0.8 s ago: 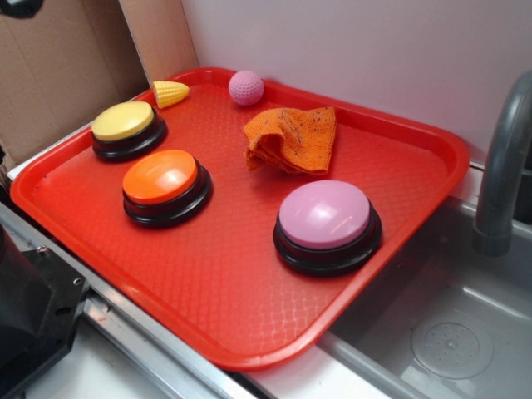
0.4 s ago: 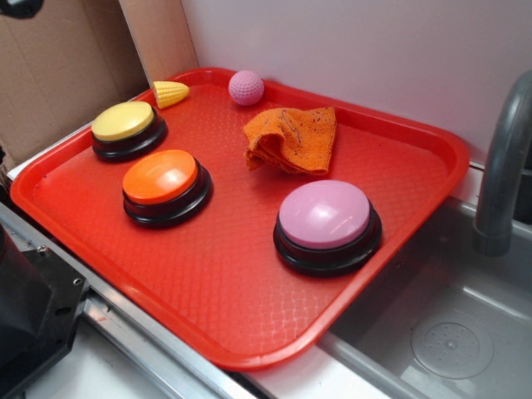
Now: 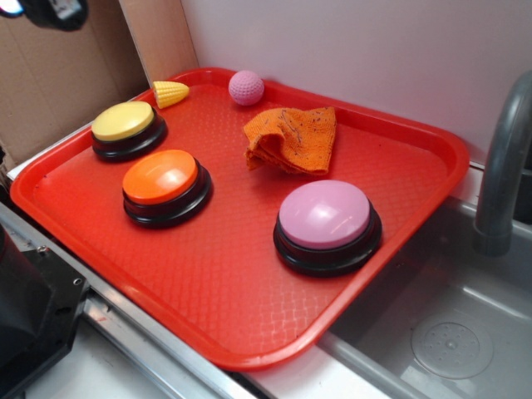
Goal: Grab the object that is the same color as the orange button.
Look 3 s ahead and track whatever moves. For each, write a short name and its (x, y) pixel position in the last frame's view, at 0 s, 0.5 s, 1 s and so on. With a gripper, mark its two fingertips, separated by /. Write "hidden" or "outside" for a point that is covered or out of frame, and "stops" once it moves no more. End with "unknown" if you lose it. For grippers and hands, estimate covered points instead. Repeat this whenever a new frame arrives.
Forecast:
orange cloth: (293, 140) (293, 140) (293, 140) (293, 144) (292, 146) (282, 141) (235, 113)
robot's right gripper: (27, 18)/(75, 26) (126, 54)/(190, 56) (200, 113)/(264, 105) (226, 142)/(284, 131) (252, 147)/(299, 141) (258, 143)/(282, 141) (220, 92)/(236, 94)

